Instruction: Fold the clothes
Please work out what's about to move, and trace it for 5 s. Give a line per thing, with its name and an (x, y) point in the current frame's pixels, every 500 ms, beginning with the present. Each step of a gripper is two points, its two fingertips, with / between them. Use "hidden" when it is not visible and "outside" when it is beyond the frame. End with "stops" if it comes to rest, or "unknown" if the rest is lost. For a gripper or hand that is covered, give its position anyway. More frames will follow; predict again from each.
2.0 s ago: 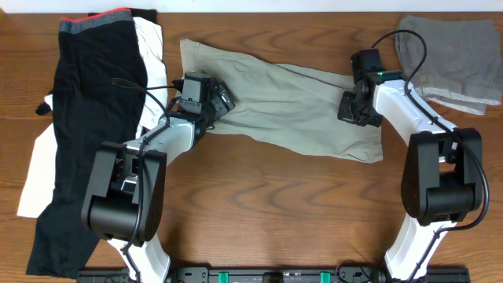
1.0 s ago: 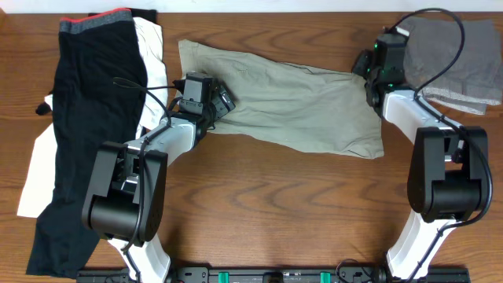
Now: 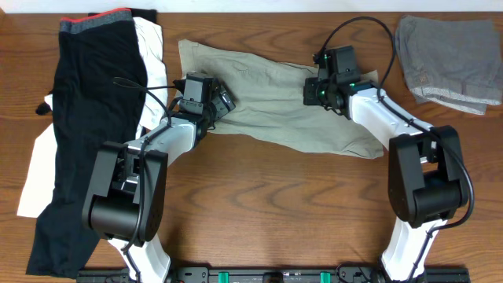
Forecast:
khaki green shorts: (284, 101) (284, 101) (284, 101) (284, 101) (284, 101) (284, 101) (284, 101) (284, 101) (284, 101) (279, 111) (276, 118)
robot's left gripper: (205, 111)/(228, 96) (205, 111)/(228, 96) (205, 111)/(228, 96) (204, 109)/(230, 99) (172, 91)/(207, 88) (171, 81)/(198, 86) (180, 84)/(198, 88) (175, 94)/(191, 97) (188, 106)/(189, 106) (186, 144)/(187, 144) (191, 161)/(192, 161)
robot's right gripper: (308, 90)/(308, 90) (314, 73)/(315, 74) (354, 68)/(356, 69) (358, 70)/(373, 75) (356, 81)/(381, 88) (349, 88)/(372, 93) (348, 89)/(373, 93) (348, 89)/(373, 93) (348, 88)/(373, 93) (357, 85)/(361, 86) (344, 74)/(346, 74)

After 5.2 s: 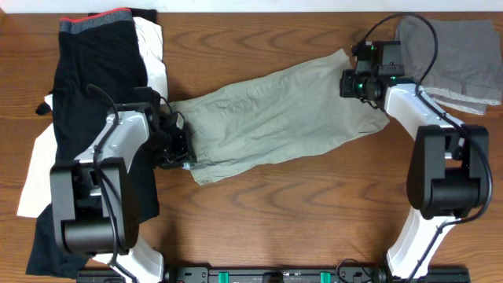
khaki green shorts: (277, 118) (277, 118) (277, 118) (277, 118) (277, 118) (282, 117) (282, 121) (264, 130) (248, 127) (236, 117) (243, 111)
robot's left gripper: (189, 163)/(197, 160) (183, 140)/(197, 136) (187, 135)/(198, 133) (166, 143)/(185, 137) (169, 145)/(188, 139) (189, 137)/(193, 136) (196, 146)/(197, 145) (170, 154)/(171, 154) (151, 125)/(151, 125) (143, 102)/(144, 102) (186, 84)/(187, 84)
robot's right gripper: (341, 82)/(343, 82) (340, 86)/(341, 86) (338, 88)/(340, 88) (338, 90)/(340, 90) (338, 92)/(340, 92) (340, 92)/(342, 92) (339, 93)/(340, 93) (330, 88)/(333, 88) (329, 94)/(329, 94) (314, 106)/(314, 106) (314, 106)/(314, 106)

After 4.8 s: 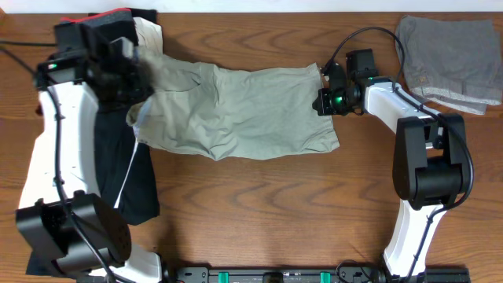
khaki green shorts: (231, 111) (262, 111) (271, 110) (279, 109) (284, 106) stops
robot's left gripper: (155, 89)/(156, 89) (237, 81)/(238, 81) (293, 93)/(294, 93) (301, 84)/(302, 84) (300, 70)/(300, 70) (312, 77)/(312, 77) (308, 76)/(342, 79) (269, 54)/(305, 52) (216, 65)/(255, 64) (210, 65)/(250, 64) (210, 66)/(250, 65)
robot's right gripper: (314, 106)/(314, 106) (314, 105)/(314, 105) (313, 105)/(313, 105) (313, 105)/(313, 105) (313, 105)/(313, 105) (313, 105)/(313, 105) (313, 105)/(313, 105) (318, 106)/(318, 106) (321, 92)/(340, 93) (288, 112)/(304, 112) (294, 109)/(312, 109)

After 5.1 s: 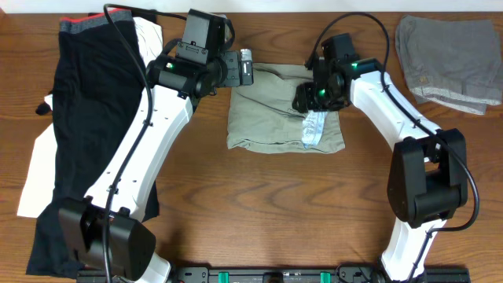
khaki green shorts: (284, 110) (284, 108) (296, 96) (296, 96) (296, 96) (296, 96) (296, 96) (296, 96) (296, 96) (301, 96) (314, 97)
robot's right gripper: (294, 103)/(312, 103) (305, 69)/(305, 69) (313, 70)/(322, 69) (336, 71)/(368, 73) (329, 96)/(358, 99) (316, 96)/(343, 100) (327, 100)/(353, 107) (331, 88)/(354, 98) (309, 87)/(332, 95) (313, 97)/(342, 102) (327, 101)/(359, 102)

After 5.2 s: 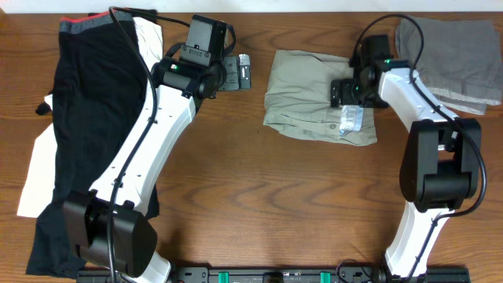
khaki green shorts: (319, 97) (319, 97) (320, 97) (315, 97) (308, 97) (306, 94) (331, 65) (376, 38) (430, 36) (457, 33) (459, 31)
robot's right gripper: (333, 100)/(367, 101) (340, 93)/(375, 94) (344, 99)/(378, 101) (342, 99)/(369, 103) (344, 97)/(344, 97) (334, 95)/(335, 95) (350, 45)/(351, 46) (399, 9)/(400, 10) (471, 12)/(471, 13) outside (499, 10)/(499, 11)

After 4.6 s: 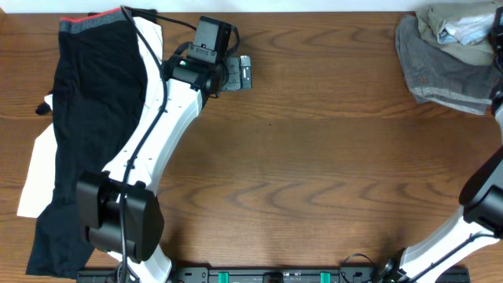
khaki green shorts: (461, 31) (458, 31) (457, 36) (456, 40) (455, 44) (453, 46) (452, 47) (451, 47) (451, 48) stops
robot's right gripper: outside (494, 12)/(494, 13) (489, 7)/(489, 8) (468, 29)/(468, 30) (467, 61)/(464, 68) (466, 59)/(463, 86) (484, 35)/outside (465, 13)/outside (450, 52)/(487, 58) (453, 50)/(490, 57) outside

